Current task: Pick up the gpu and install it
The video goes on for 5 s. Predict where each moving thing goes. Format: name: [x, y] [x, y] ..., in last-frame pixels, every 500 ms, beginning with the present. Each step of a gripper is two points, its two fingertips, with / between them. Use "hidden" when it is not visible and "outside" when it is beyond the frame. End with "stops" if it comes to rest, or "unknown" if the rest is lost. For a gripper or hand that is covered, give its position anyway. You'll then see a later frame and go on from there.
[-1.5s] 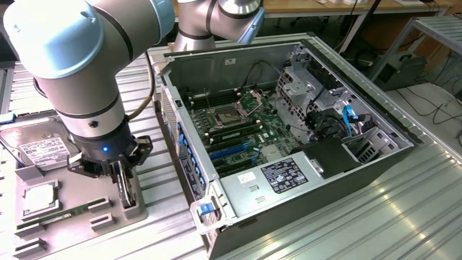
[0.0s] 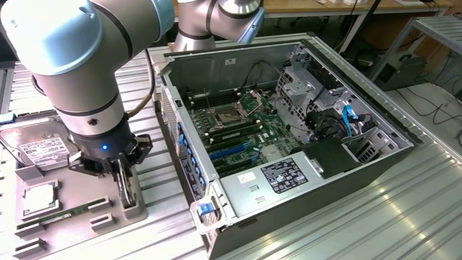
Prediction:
graphics card: [124, 178] [122, 175] [120, 171] [119, 170] [118, 169] [118, 168] [118, 167] stops
gripper: [128, 176]/[119, 179] [127, 172]/[117, 175] [125, 166]/[115, 169] [124, 163]/[113, 166] [124, 162]/[113, 165] [123, 161]/[113, 164] stops

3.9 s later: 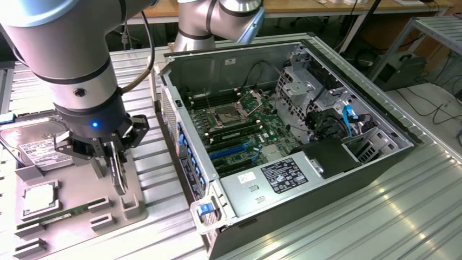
graphics card: [117, 166] [117, 165] [116, 164] [116, 163] [115, 162] [115, 161] [114, 159] [113, 157] [113, 155] stops
gripper: [123, 160]/[112, 163] [123, 159]/[112, 162] [122, 158]/[112, 161] [122, 157]/[111, 160] [122, 156]/[111, 159] [121, 154]/[110, 157] [120, 153]/[109, 156] [120, 150]/[108, 153] [119, 148]/[107, 152] stops

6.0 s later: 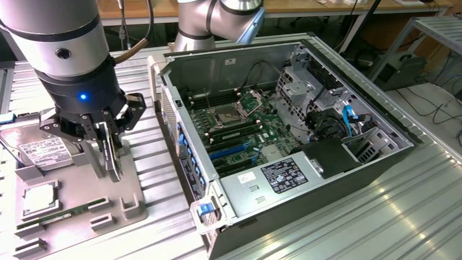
graphics card: [110, 150] [110, 149] [109, 148] [109, 146] [108, 144] [108, 143] [107, 141] [106, 139] [106, 137] [105, 135] [104, 133]
gripper: [118, 144]/[106, 147] [117, 143]/[105, 146] [117, 142]/[105, 145] [116, 141]/[104, 144] [116, 139]/[104, 142] [115, 137]/[103, 140] [114, 135]/[102, 138] [114, 133]/[101, 136] [113, 131]/[100, 134] stops

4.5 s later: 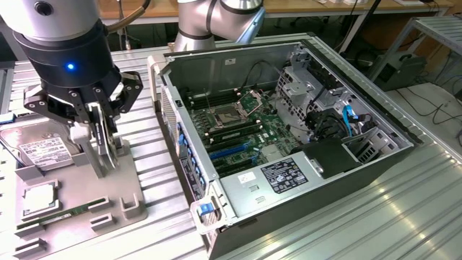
graphics card: [105, 135] [104, 133] [104, 131] [103, 129] [102, 127] [102, 125] [101, 123] [100, 121] [99, 119] [97, 115] [96, 112]
gripper: [112, 129]/[99, 132] [112, 128]/[99, 131] [111, 126]/[98, 129] [111, 124]/[97, 127] [110, 123]/[97, 126] [109, 121]/[96, 124] [109, 119]/[95, 122] [108, 117]/[94, 120] [107, 115]/[93, 118] [106, 112]/[92, 114] [105, 108]/[90, 111]

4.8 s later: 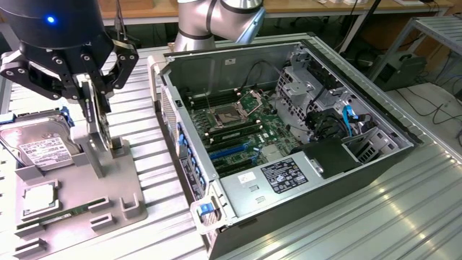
graphics card: [97, 113] [96, 110] [95, 109] [95, 109] [99, 109] [106, 108] [111, 107] [116, 106] [121, 105] [127, 104] [130, 103]
gripper: [105, 109]/[91, 112] [104, 106]/[90, 109] [104, 106]/[90, 109] [104, 107]/[90, 110] [106, 107]/[92, 110] [114, 106]/[100, 109] [119, 105]/[104, 108] [123, 104]/[109, 107] [128, 103]/[114, 106] [134, 102]/[120, 105] [137, 102]/[123, 104]

